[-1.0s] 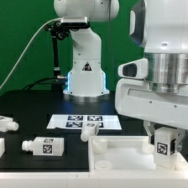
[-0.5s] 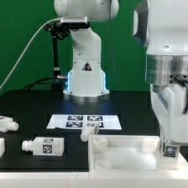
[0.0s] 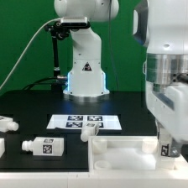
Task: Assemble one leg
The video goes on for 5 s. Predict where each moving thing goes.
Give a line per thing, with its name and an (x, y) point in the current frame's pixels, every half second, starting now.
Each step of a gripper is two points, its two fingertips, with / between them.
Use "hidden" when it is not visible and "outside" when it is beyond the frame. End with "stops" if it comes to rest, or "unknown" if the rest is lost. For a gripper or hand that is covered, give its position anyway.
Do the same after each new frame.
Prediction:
gripper: (164, 143)/(172, 152) (156, 143)/(184, 154) (149, 144)/(186, 149) (160, 146)/(175, 149) (164, 146)/(174, 151) (170, 147)/(170, 152) (167, 146)/(170, 154) (156, 142)/(181, 151) (152, 142)/outside (161, 143)/(177, 147) (163, 143)/(172, 148)

